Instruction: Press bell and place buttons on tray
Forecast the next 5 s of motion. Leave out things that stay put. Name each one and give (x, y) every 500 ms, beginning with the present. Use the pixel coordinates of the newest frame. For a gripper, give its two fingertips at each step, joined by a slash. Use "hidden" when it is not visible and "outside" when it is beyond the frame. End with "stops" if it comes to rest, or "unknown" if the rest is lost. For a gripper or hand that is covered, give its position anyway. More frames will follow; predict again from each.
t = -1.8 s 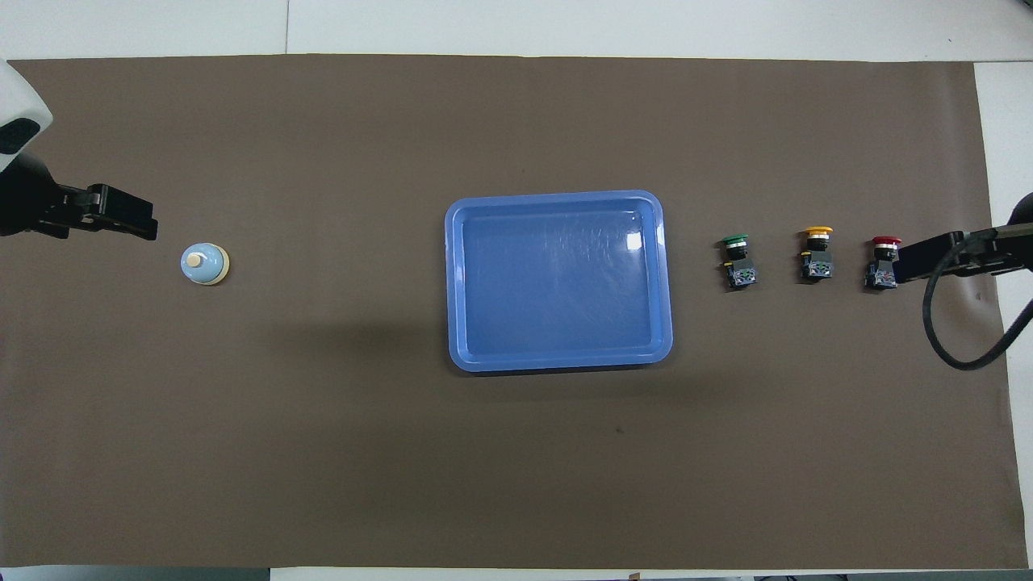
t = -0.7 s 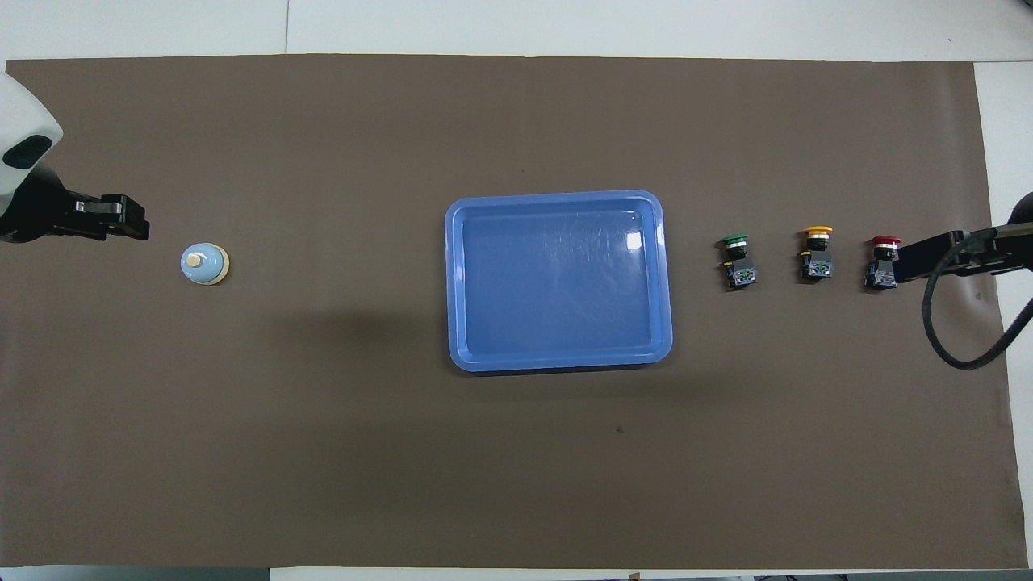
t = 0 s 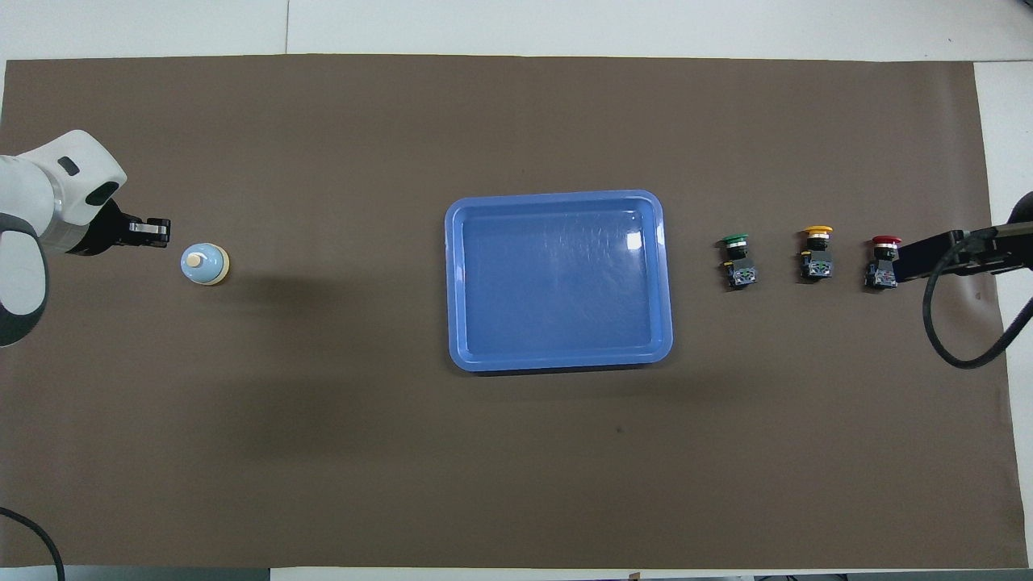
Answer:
red push button: (883, 263) (883, 263) (883, 263) (883, 263) (883, 263) (883, 263) (883, 263) (885, 263) (879, 242) (780, 227) (659, 246)
robot's left gripper: (149, 234)/(149, 234) (166, 239)/(165, 239) (174, 247)/(173, 247) (142, 228)/(105, 227) (97, 253)/(16, 249) (74, 273)/outside (79, 272)/outside (98, 273)/(9, 275) stops
robot's right gripper: (993, 263)/(902, 270) (993, 263)/(902, 270) (993, 263)/(903, 270) outside/(949, 269) (1028, 244)/(950, 244) (964, 251)/(900, 251) (937, 265)/(877, 265) (919, 276)/(870, 275) (908, 266)/(882, 266) (789, 238)/(762, 239) (673, 268)/(647, 270)

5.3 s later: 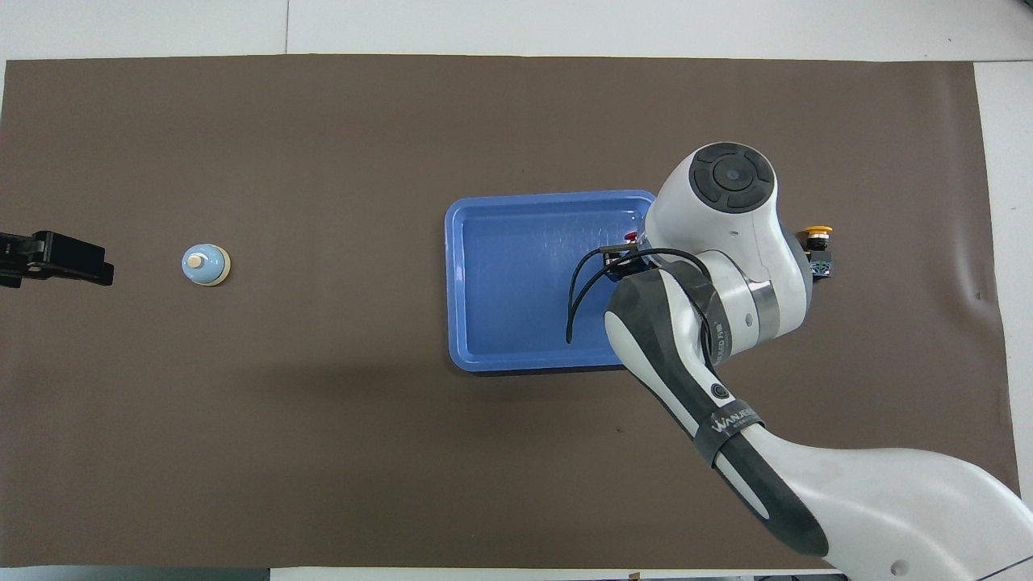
yellow push button: (817, 253) (817, 253) hidden (817, 253) (817, 253) (817, 253) (817, 243) (772, 220) hidden hidden (557, 274)
robot's right gripper: (656, 276)/(630, 278) (640, 288)/(616, 287) (712, 252)/(650, 252) (845, 234)/(783, 234) (855, 252)/(797, 251) (856, 261)/(802, 259) (832, 256)/(808, 256) (705, 240)/(678, 239) (588, 276)/(562, 275) (582, 282)/(542, 280) (705, 232)/(643, 231)

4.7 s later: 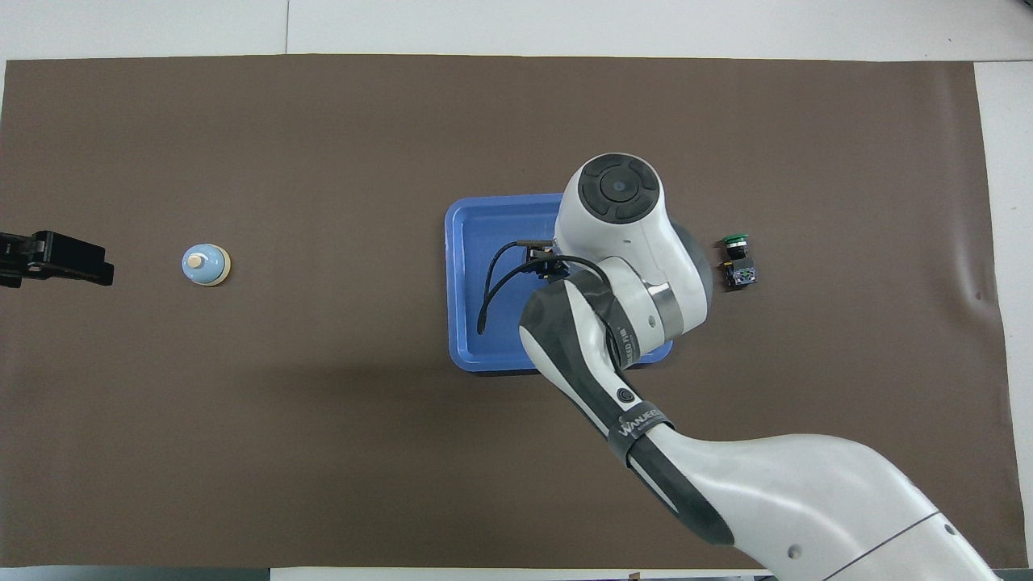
green push button: (739, 263) hidden (739, 263) (739, 263) (739, 262) (716, 250) (678, 232) hidden hidden hidden (513, 276)
robot's right gripper: (604, 274)/(548, 270) (774, 229)/(711, 231) (789, 251)/(732, 258) (782, 253)/(726, 263) (774, 261)/(721, 271) (751, 260)/(728, 264) (635, 252)/(608, 252) (534, 273)/(509, 272) (527, 278)/(502, 277) (545, 283)/(495, 281) (653, 230)/(587, 229)

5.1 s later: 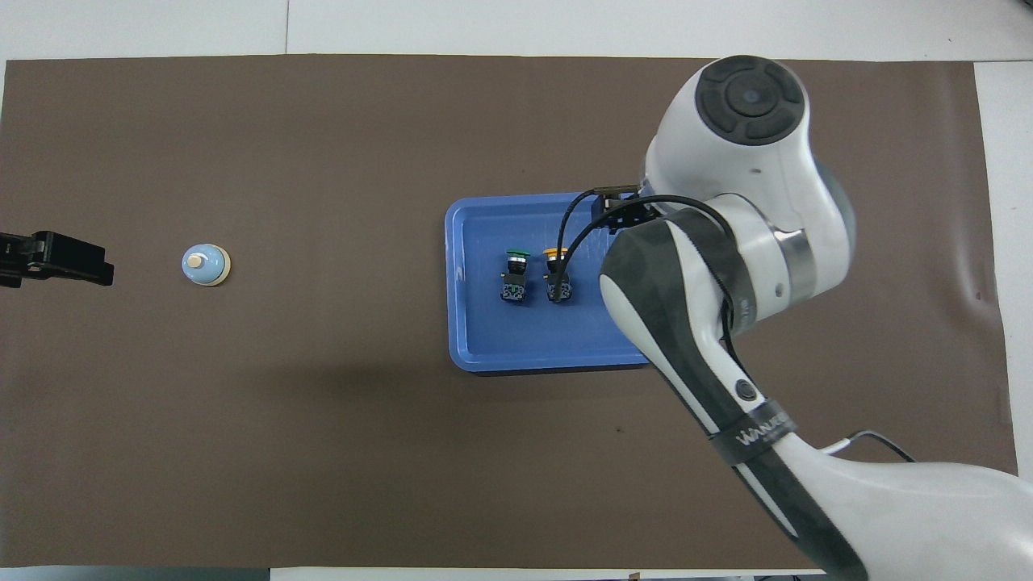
robot's left gripper: (92, 273)/(3, 276) (92, 273)/(3, 276) (92, 273)/(3, 276) (92, 273)/(3, 276) (92, 273)/(3, 276) (92, 273)/(3, 276) (92, 273)/(3, 276) (92, 273)/(3, 276) (92, 273)/(3, 276) (94, 273)/(4, 276) (171, 270)/(82, 261)
robot's right gripper: (689, 224)/(620, 225) (883, 236)/(804, 248) (959, 257)/(877, 265) (974, 251)/(891, 258) (982, 249)/(897, 255) (982, 249)/(897, 255) (981, 249)/(896, 255) (981, 249)/(896, 255) (981, 249)/(896, 255) (981, 249)/(896, 255) (970, 248)/(885, 256)

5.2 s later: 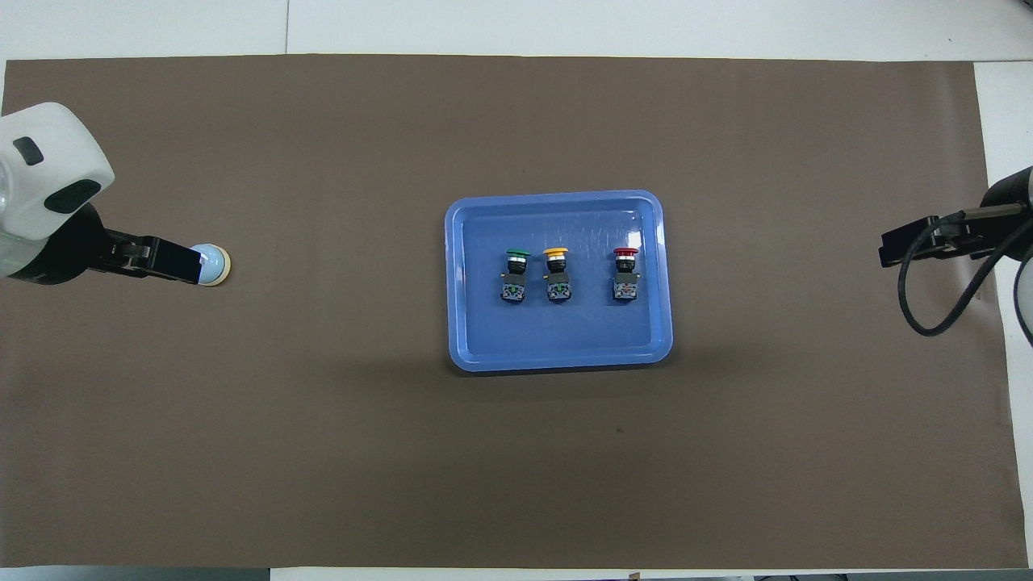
robot's left gripper: (183, 271)/(95, 261) (169, 244)/(84, 238) (181, 213)/(109, 212) (165, 218)/(145, 218) (167, 236)/(166, 236) (167, 252)/(166, 252) (171, 256)/(170, 256) (175, 255)/(174, 255) (181, 256)/(180, 256) (167, 253)/(166, 253) (114, 251)/(113, 251)

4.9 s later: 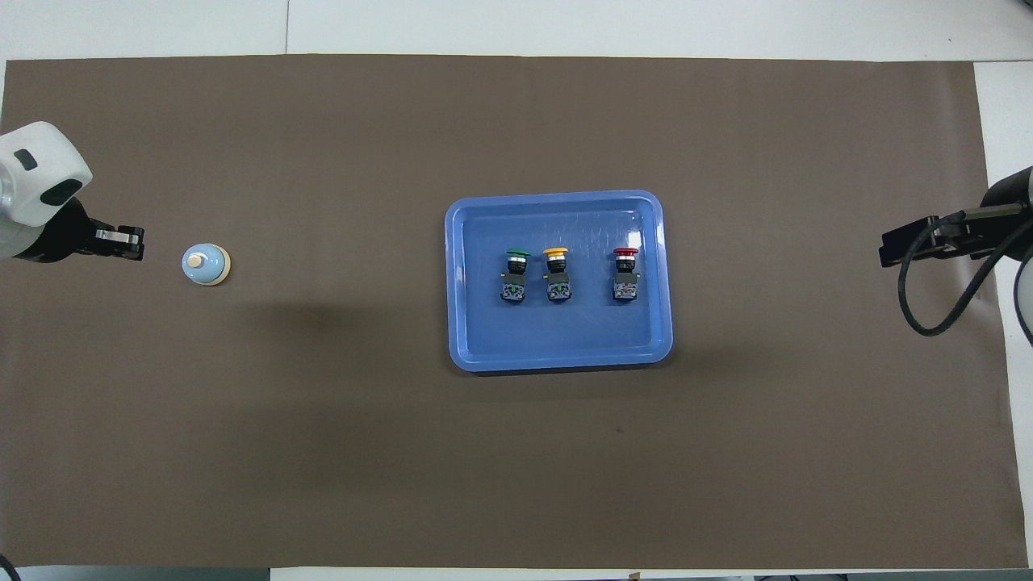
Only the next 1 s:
robot's left gripper: (123, 248)/(122, 248) (84, 270)/(46, 266) (89, 270)/outside

